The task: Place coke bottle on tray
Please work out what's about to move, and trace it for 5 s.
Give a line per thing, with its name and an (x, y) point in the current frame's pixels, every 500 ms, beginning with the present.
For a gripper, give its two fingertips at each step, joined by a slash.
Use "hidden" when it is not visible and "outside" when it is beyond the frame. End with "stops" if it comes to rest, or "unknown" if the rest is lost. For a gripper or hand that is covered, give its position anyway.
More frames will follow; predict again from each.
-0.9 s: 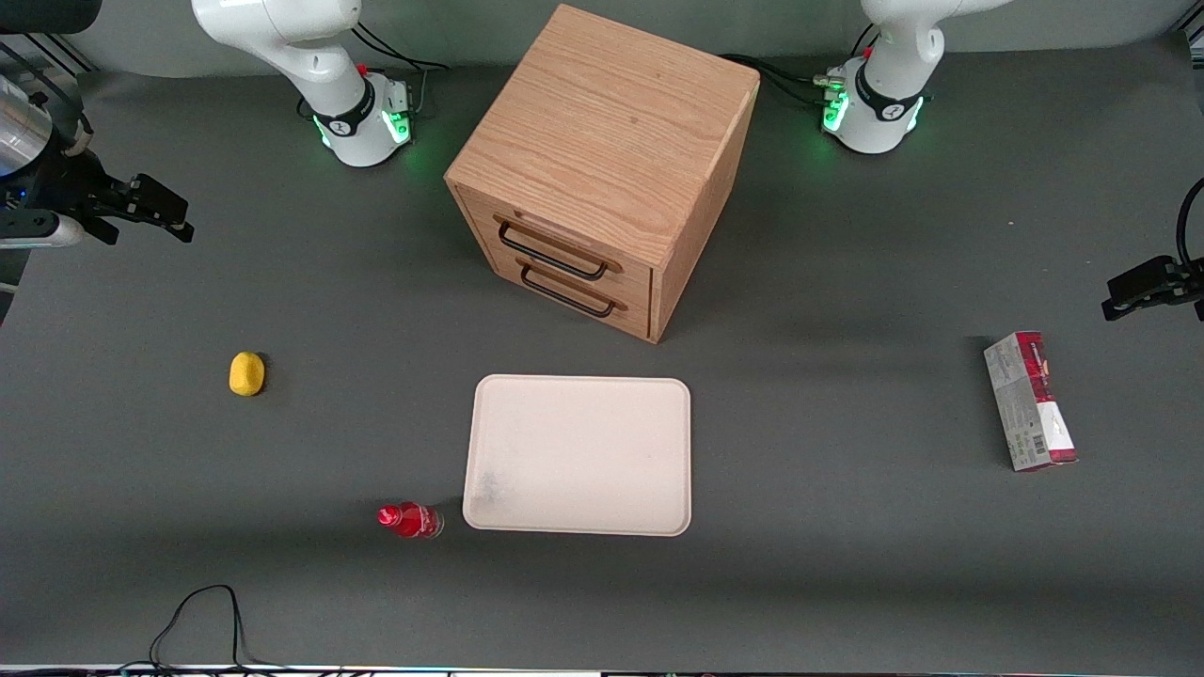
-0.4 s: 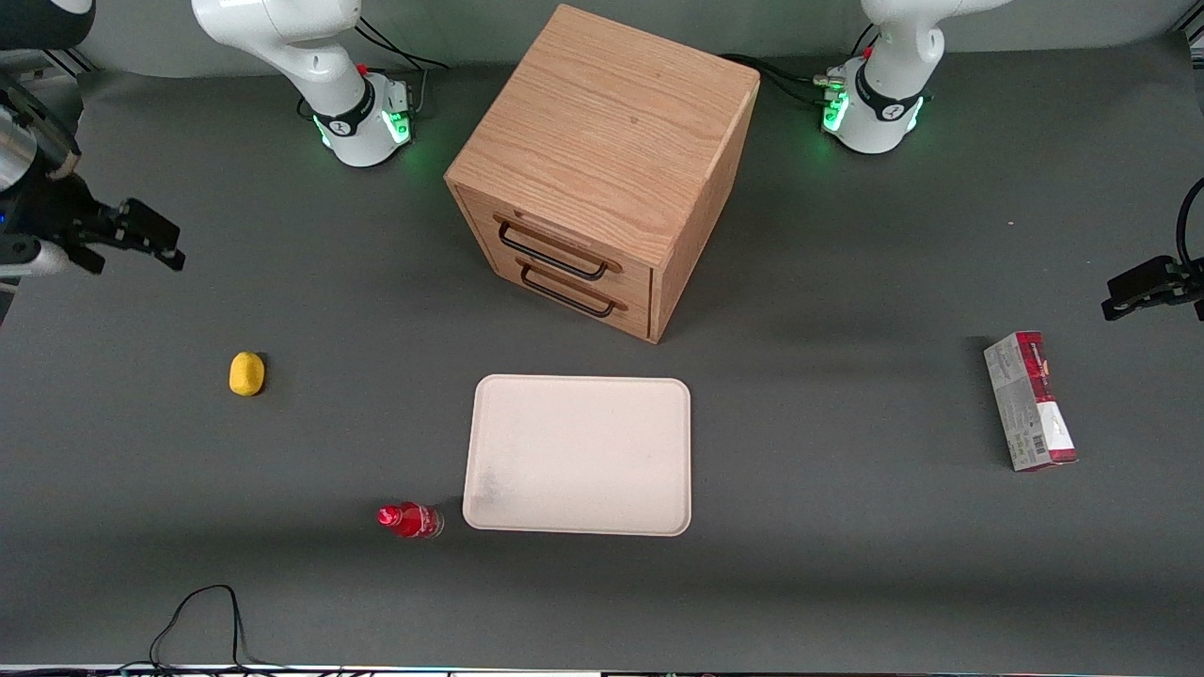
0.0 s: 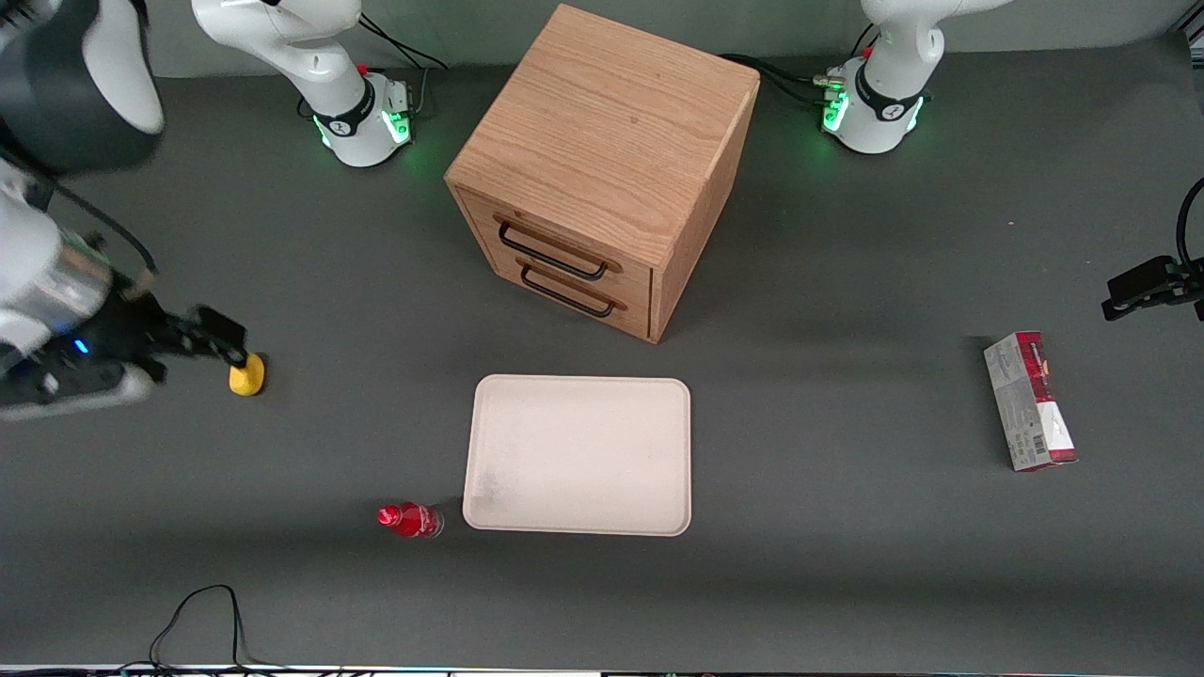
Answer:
red coke bottle: (410, 519) (410, 519) (410, 519) (410, 519) (407, 518) (382, 497) (383, 455) (449, 479) (493, 495) stops
gripper: (179, 387)/(254, 375) (313, 494)/(375, 479) (362, 519)/(417, 505) (373, 518)/(422, 506) (385, 518)/(405, 512) (346, 494)/(368, 488) (359, 440)/(384, 433) (458, 478)/(481, 471) (474, 485)/(495, 478) (446, 496)/(505, 480) (312, 417)/(381, 406)

